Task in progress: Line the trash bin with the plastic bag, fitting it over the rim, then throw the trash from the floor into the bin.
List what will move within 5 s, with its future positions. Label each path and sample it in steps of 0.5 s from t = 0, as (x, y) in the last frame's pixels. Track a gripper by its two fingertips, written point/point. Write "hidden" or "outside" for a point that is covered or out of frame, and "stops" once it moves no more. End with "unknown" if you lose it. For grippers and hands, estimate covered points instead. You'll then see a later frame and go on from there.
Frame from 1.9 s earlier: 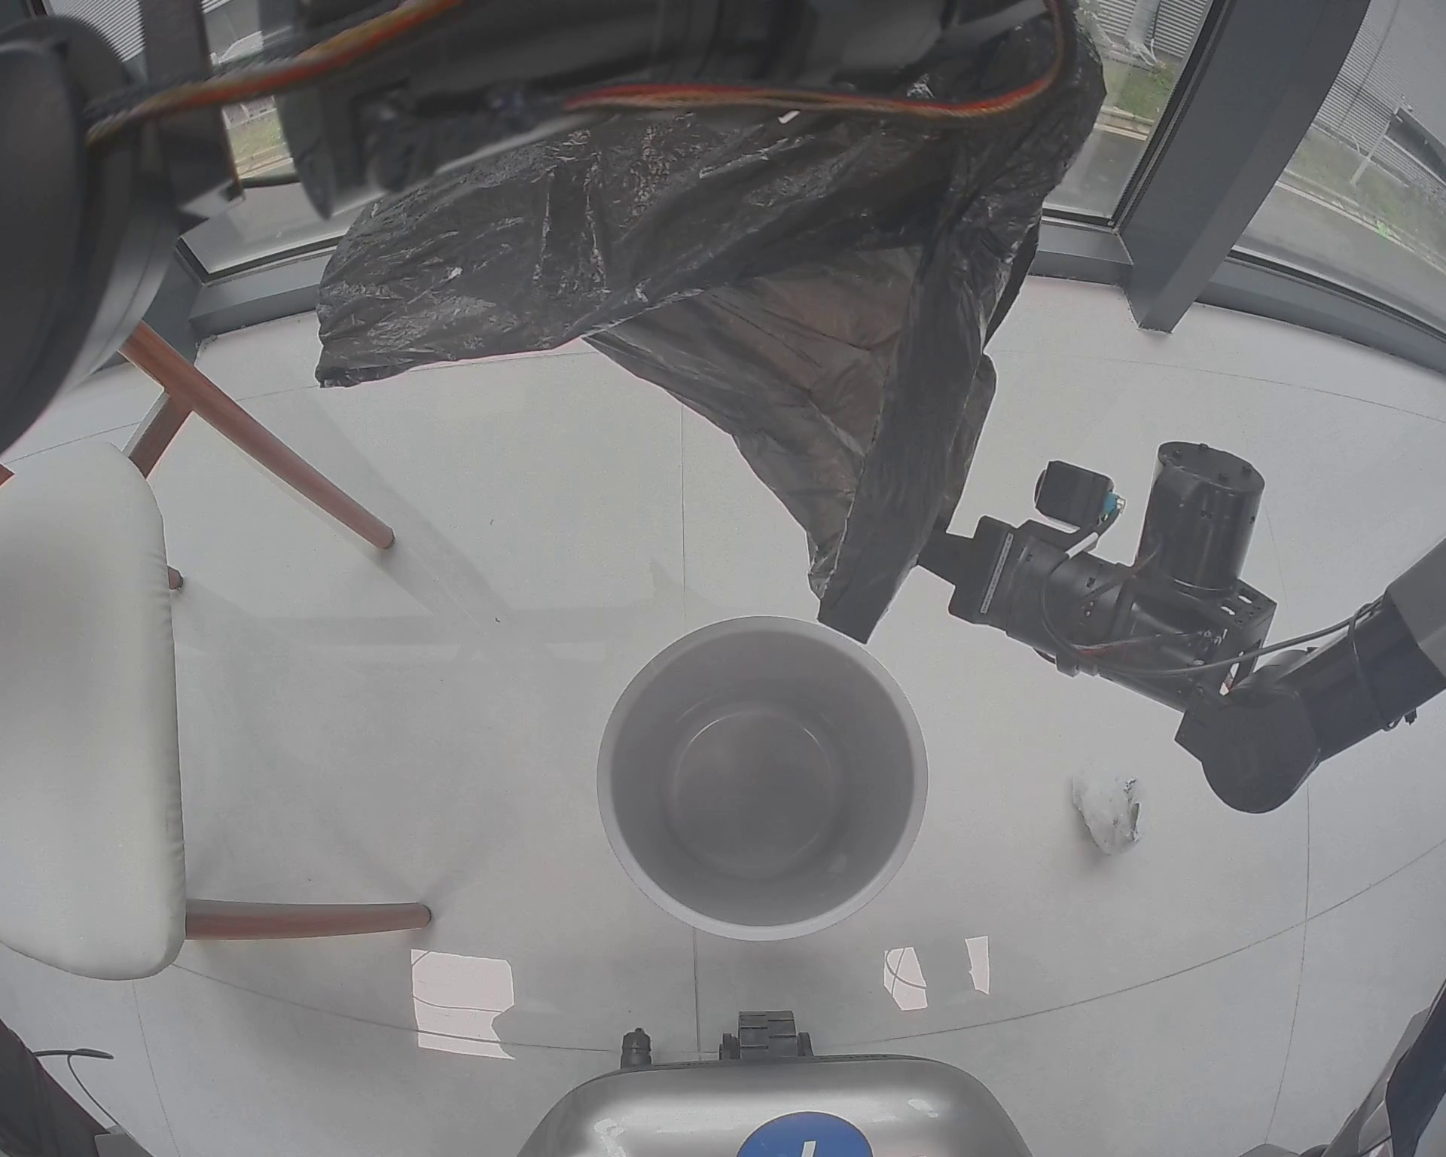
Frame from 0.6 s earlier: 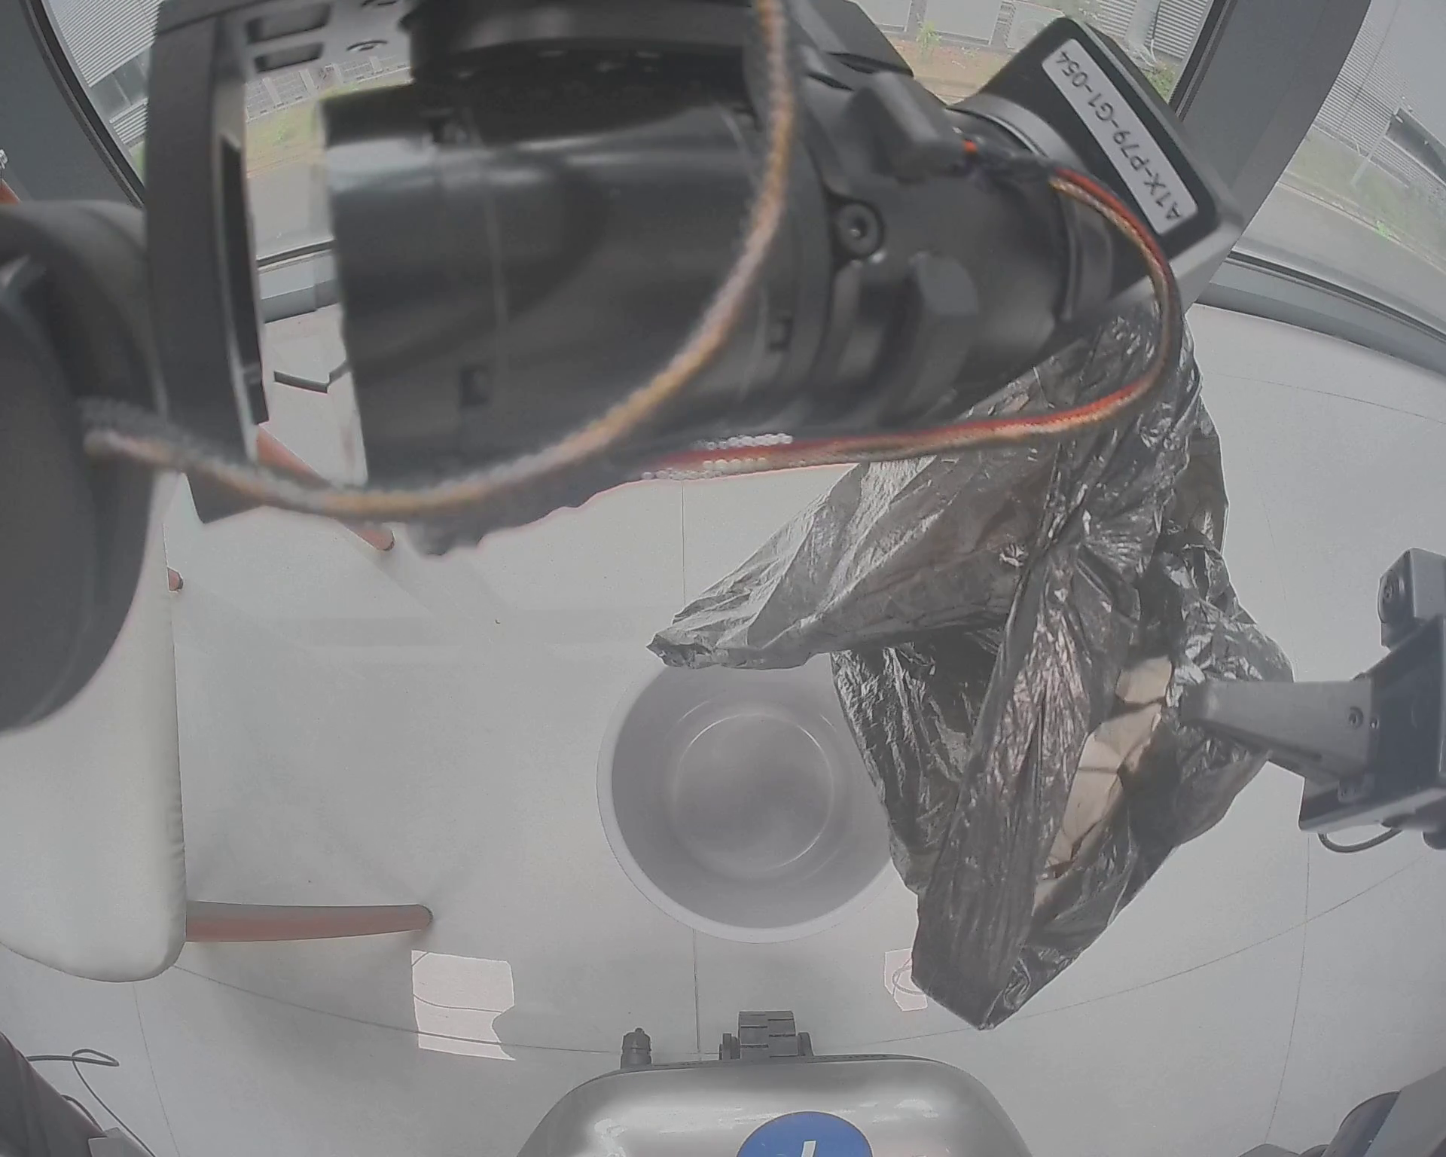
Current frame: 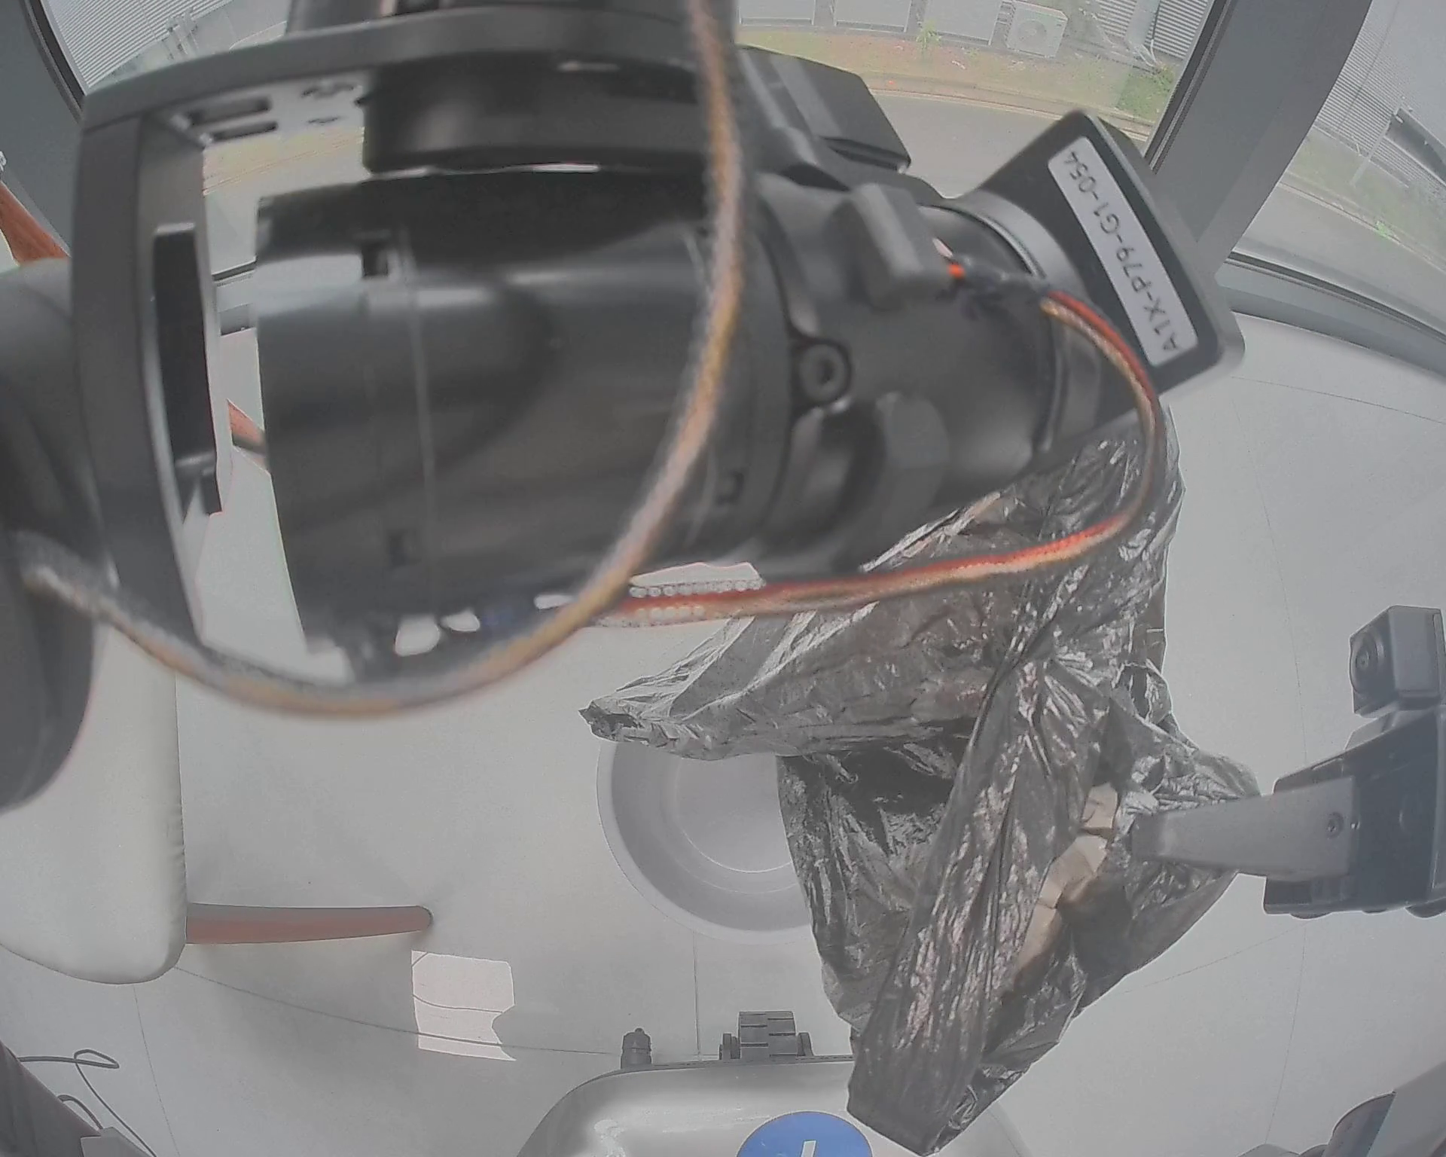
black plastic bag: (981, 746) (960, 793) (1007, 787) (1021, 828) (1051, 857) (1078, 929) (1001, 859) (942, 820) (877, 850) (854, 811) (809, 753)
gray round trash bin: (761, 768) (761, 771) (761, 773) (761, 776) (761, 777) (761, 777) (768, 777) (775, 793) (775, 793) (770, 798) (761, 793)
robot's left gripper: (1127, 357)/(1138, 351) (1120, 462)/(1131, 457) (1125, 480)/(1134, 474) (1106, 525)/(1115, 520) (1228, 544)/(1237, 538) (1194, 679)/(1203, 675) (971, 704)/(979, 700) (826, 635)/(834, 632) (714, 715)/(721, 712) (678, 731)/(685, 728) (628, 657)/(634, 655)
robot's right gripper: (1145, 849)/(1140, 850) (1089, 806)/(1086, 808) (1107, 833)/(1105, 834) (1124, 823)/(1121, 825) (1151, 839)/(1149, 841) (1179, 871)/(1177, 873) (1103, 815)/(1102, 816) (1041, 828)/(1041, 829) (1003, 868)/(1003, 868) (1013, 749)/(1014, 749) (999, 661)/(1000, 663)

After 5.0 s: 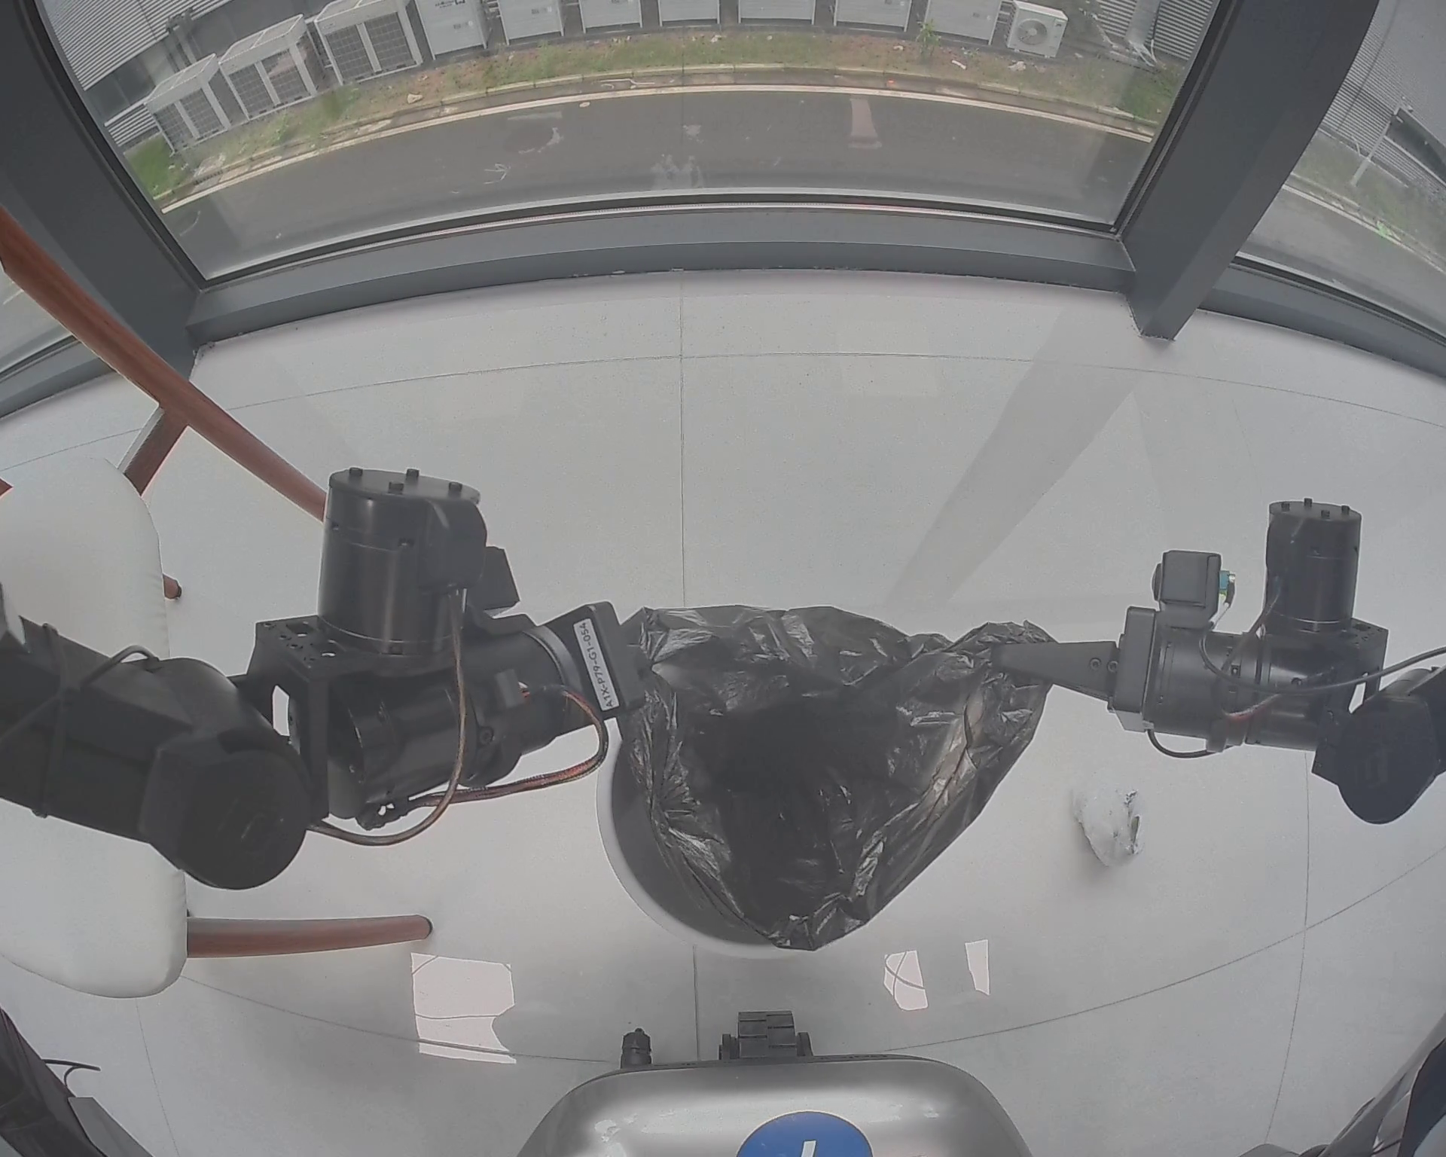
black plastic bag: (809, 753) (805, 751) (801, 749) (794, 760) (778, 820) (784, 768) (793, 698) (804, 699) (806, 741) (795, 774) (786, 792)
robot's left gripper: (628, 657)/(634, 655) (628, 685)/(634, 683) (624, 616)/(629, 614) (602, 670)/(607, 668) (591, 735)/(596, 734) (593, 691)/(598, 689) (604, 593)/(609, 591) (622, 604)/(626, 602) (619, 694)/(624, 692) (606, 721)/(611, 720) (590, 751)/(595, 750)
robot's right gripper: (999, 661)/(1000, 663) (970, 690)/(973, 691) (974, 650)/(976, 651) (976, 665)/(978, 666) (964, 747)/(967, 748) (971, 711)/(973, 712) (987, 609)/(989, 610) (988, 607)/(990, 608) (982, 670)/(984, 672) (964, 736)/(967, 737) (968, 764)/(970, 765)

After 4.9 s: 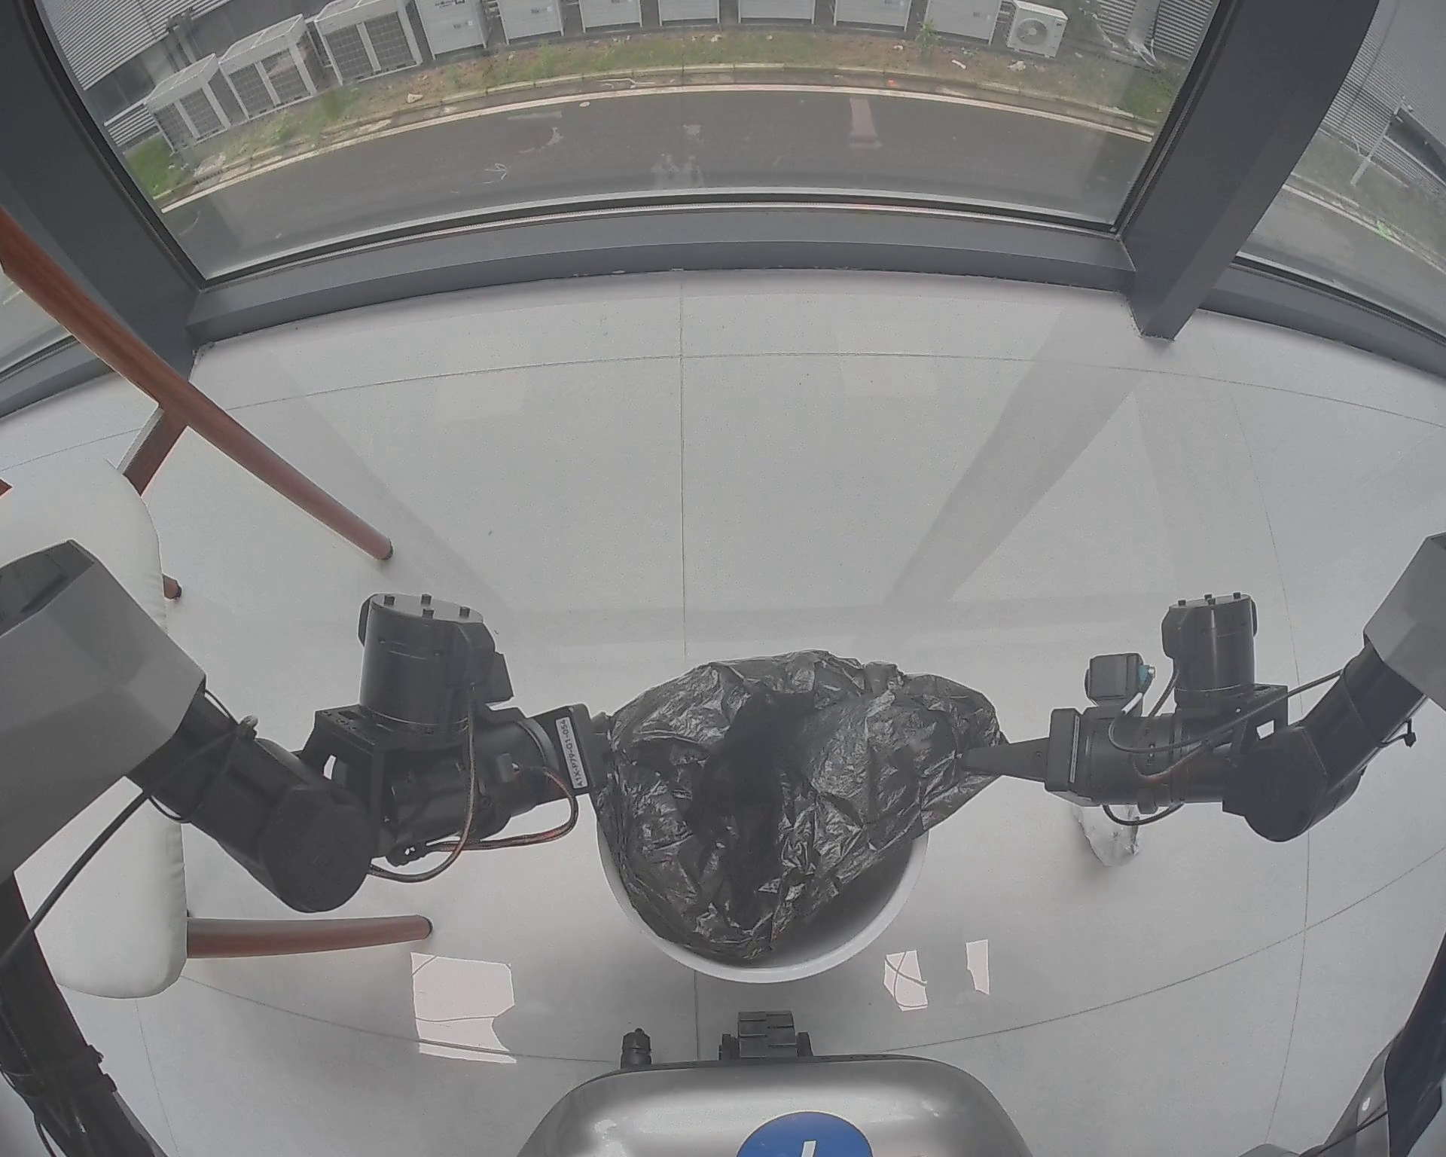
gray round trash bin: (761, 820) (760, 825) (759, 827) (759, 827) (759, 827) (759, 827) (759, 827) (759, 827) (759, 829) (776, 841) (791, 830)
robot's left gripper: (594, 741)/(599, 740) (580, 774)/(585, 773) (579, 775)/(584, 773) (586, 800)/(591, 799) (530, 830)/(637, 804) (551, 673)/(665, 648) (624, 648)/(744, 661) (643, 704)/(760, 732) (643, 718)/(755, 758) (649, 724)/(759, 763) (687, 758)/(701, 763)
robot's right gripper: (965, 763)/(967, 764) (985, 774)/(988, 775) (976, 776)/(996, 783) (971, 760)/(1020, 778) (980, 747)/(1028, 766) (990, 727)/(1037, 748) (1011, 699)/(1056, 725) (1013, 696)/(1059, 723) (1016, 690)/(1062, 718) (1025, 679)/(1069, 707) (1027, 669)/(1071, 698)

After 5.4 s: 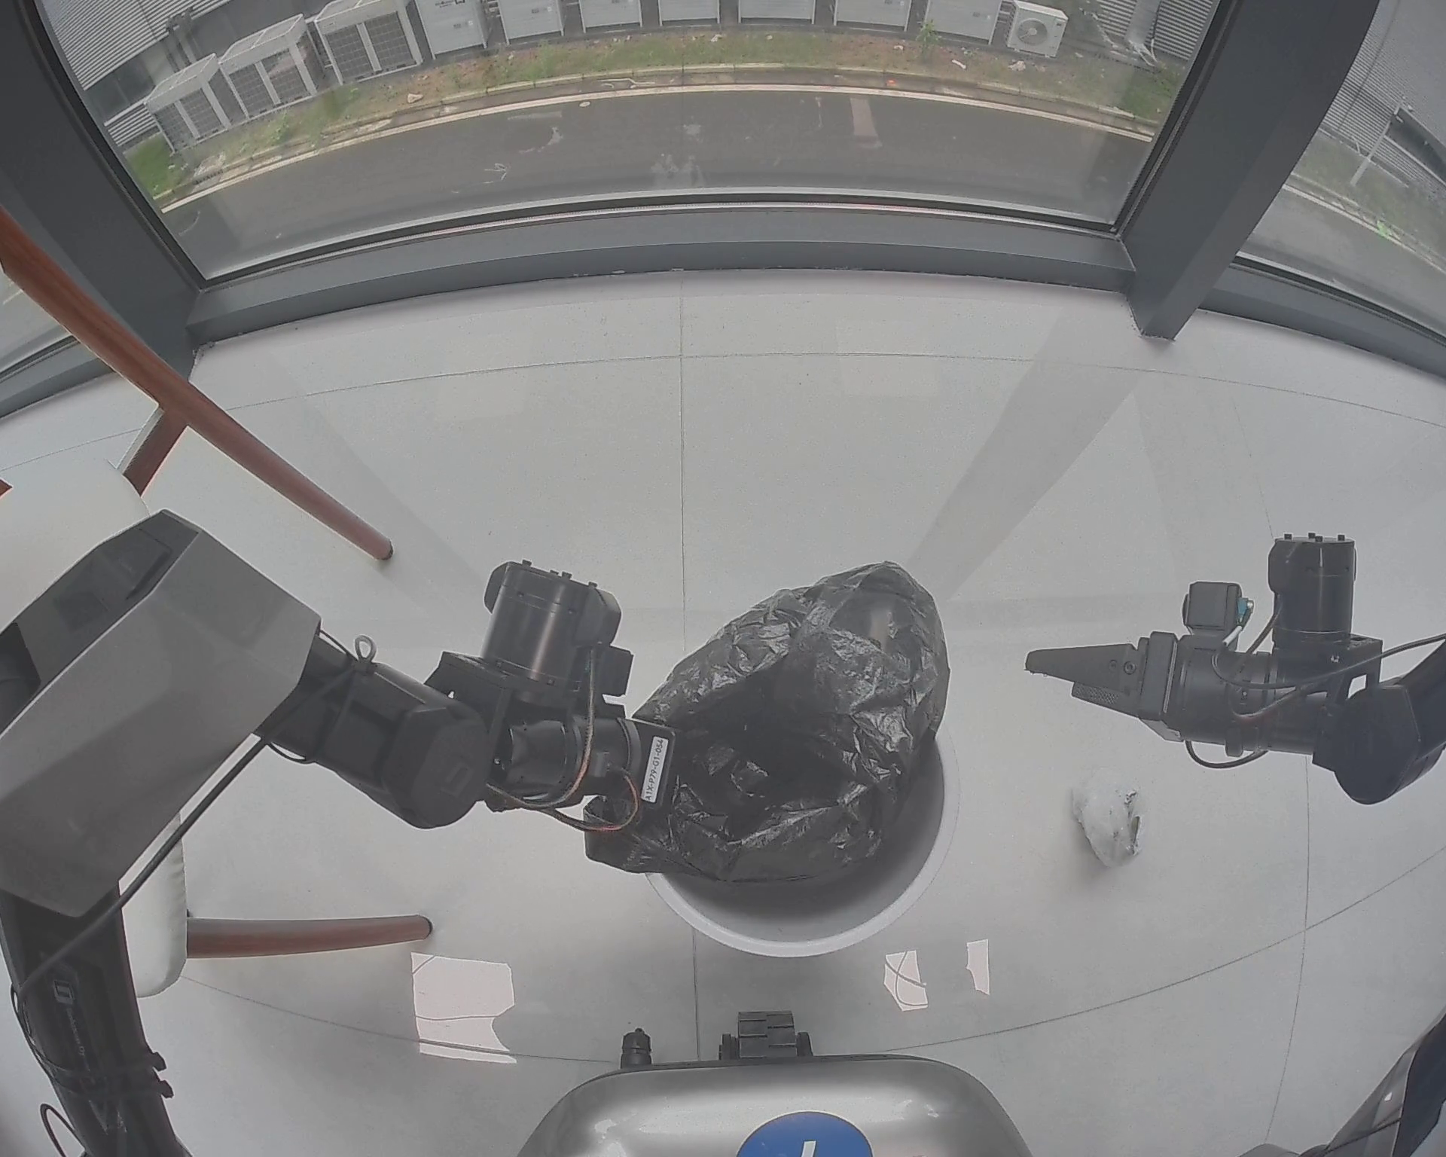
black plastic bag: (786, 734) (750, 698) (735, 684) (726, 676) (727, 678) (729, 679) (734, 684) (743, 703) (744, 702) (740, 677) (733, 650)
gray round trash bin: (795, 791) (766, 753) (749, 740) (741, 733) (745, 736) (750, 739) (757, 746) (764, 762) (763, 757) (755, 732) (745, 706)
robot's left gripper: (650, 747)/(664, 751) (616, 724)/(630, 725) (594, 708)/(609, 709) (591, 706)/(606, 707) (593, 696)/(608, 696) (589, 719)/(604, 719) (599, 708)/(614, 708) (610, 730)/(624, 731) (615, 724)/(629, 725) (613, 712)/(627, 713) (598, 674)/(612, 674)
robot's right gripper: (1031, 665)/(1075, 694) (976, 644)/(1025, 673) (864, 658)/(922, 683) (810, 721)/(874, 740) (778, 709)/(847, 728) (854, 608)/(915, 640) (837, 606)/(896, 638) (833, 592)/(893, 626) (831, 589)/(887, 630) (814, 664)/(872, 698) (768, 708)/(836, 734)

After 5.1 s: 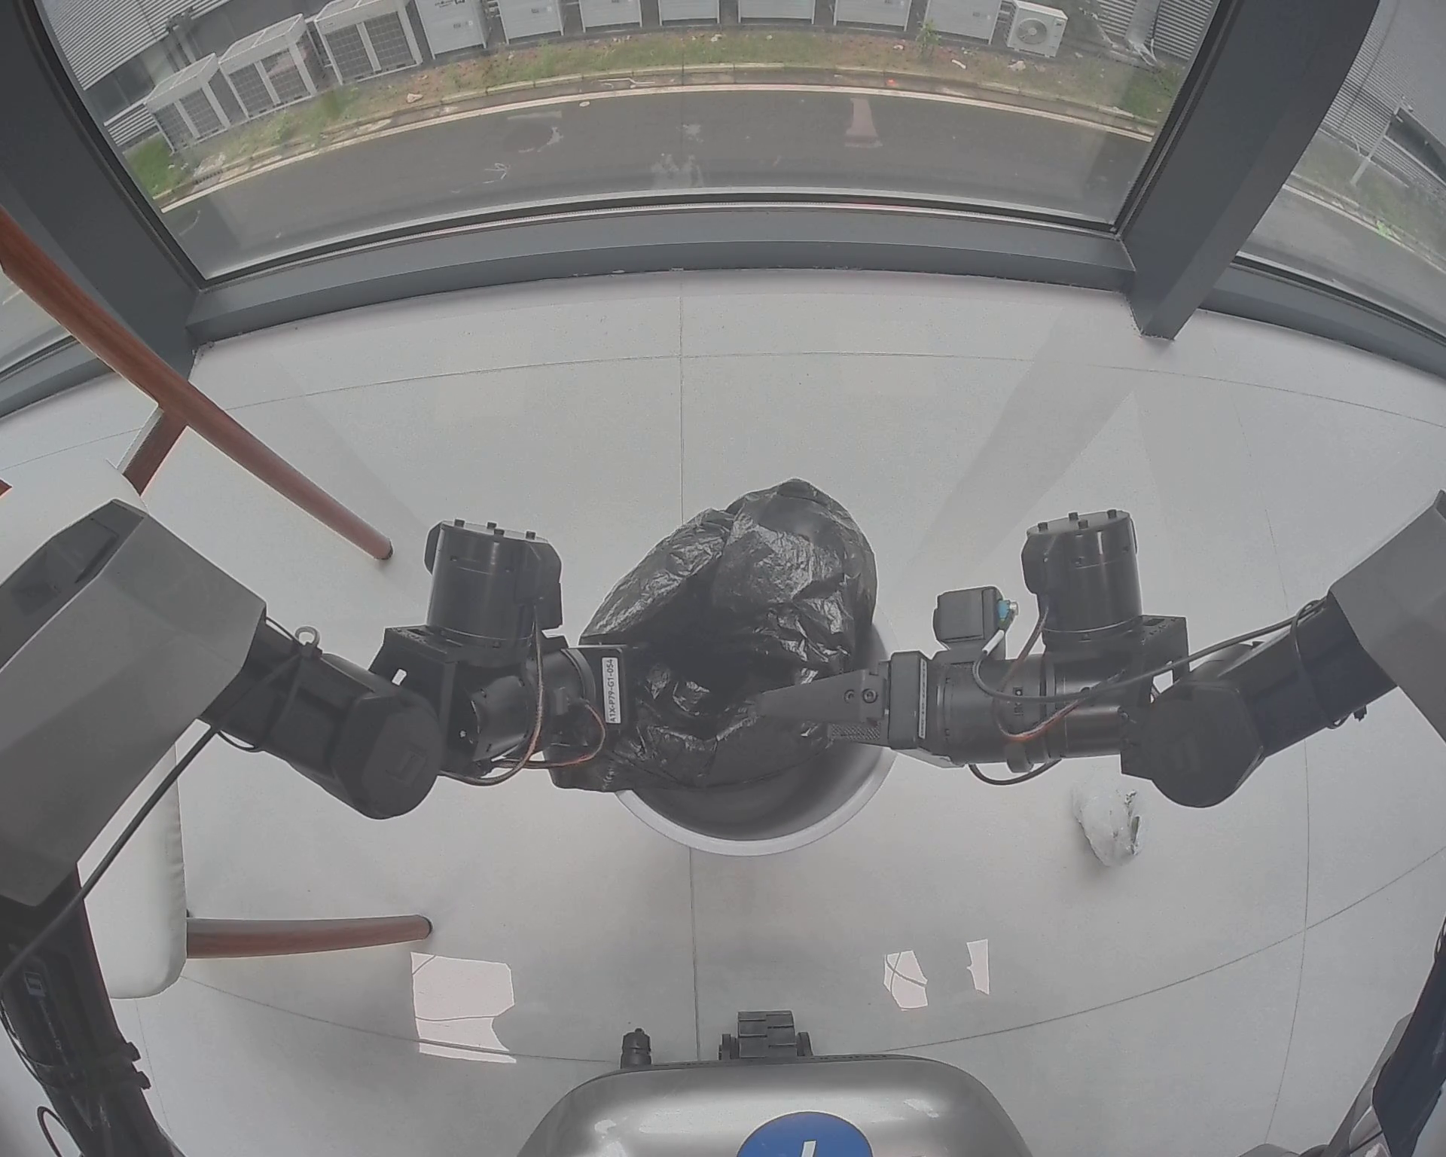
black plastic bag: (732, 644) (734, 632) (741, 628) (730, 615) (717, 605) (714, 602) (728, 602) stops
gray round trash bin: (743, 701) (746, 689) (756, 687) (742, 674) (728, 662) (725, 657) (738, 658) (752, 661) stops
robot's left gripper: (597, 668)/(611, 668) (598, 652)/(613, 652) (607, 647)/(622, 647) (592, 635)/(607, 635) (579, 616)/(594, 615) (574, 604)/(588, 603) (603, 616)/(618, 613) stops
robot's right gripper: (761, 710)/(831, 735) (767, 705)/(856, 737) (729, 671)/(831, 703) (729, 700)/(833, 728) (726, 709)/(830, 735) (708, 733)/(813, 750) (692, 732)/(797, 746) (716, 700)/(815, 719) (713, 699)/(802, 716) (764, 698)/(768, 698) (827, 626)/(832, 628)

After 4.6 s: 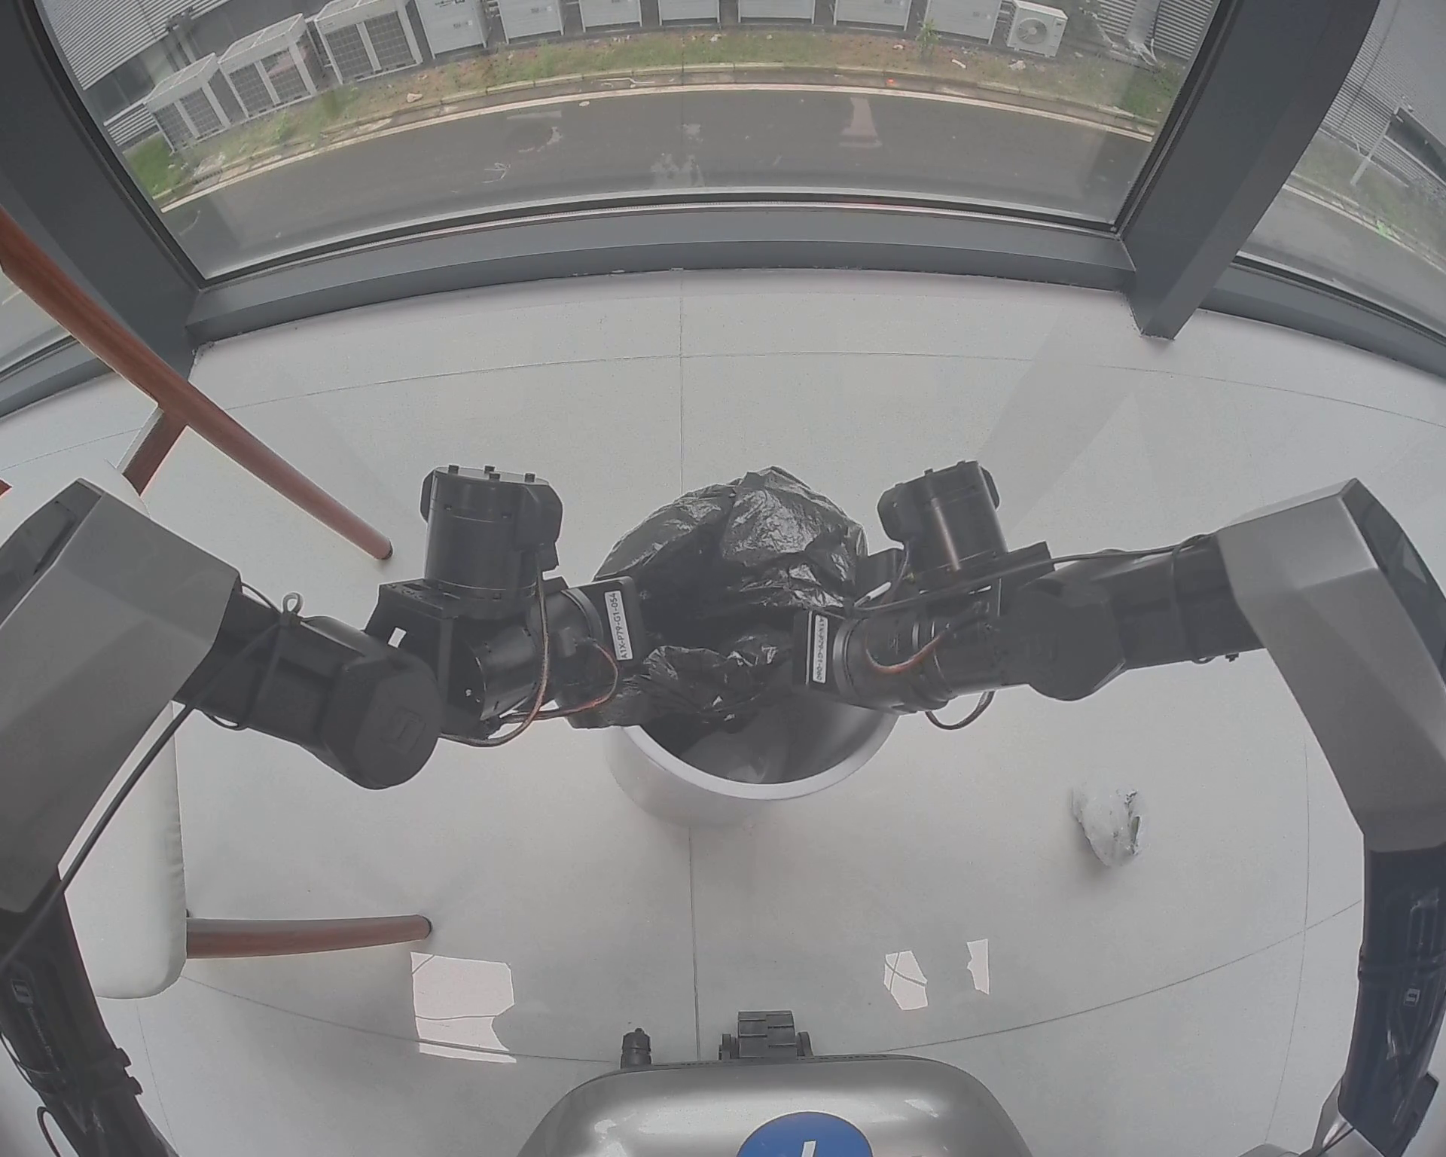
gray round trash bin: (748, 669) (752, 669) (757, 669) (755, 664) (761, 669) (760, 671) (755, 662) (748, 648) (745, 635) (732, 618) (734, 612)
robot's left gripper: (602, 609)/(618, 606) (599, 615)/(614, 612) (601, 621)/(616, 618) (600, 619)/(616, 616) (603, 610)/(619, 608) (602, 608)/(617, 605) (595, 615)/(611, 612) (599, 591)/(615, 589) (596, 583)/(612, 581) (592, 555)/(607, 552) (590, 548)/(605, 545)
robot's right gripper: (772, 681)/(776, 682) (840, 627)/(844, 629) (834, 622)/(868, 634) (749, 640)/(848, 667) (747, 654)/(845, 673) (749, 671)/(847, 688) (813, 675)/(817, 676) (838, 637)/(842, 638) (868, 640)/(872, 641) (884, 682)/(889, 683) (907, 695)/(911, 695)

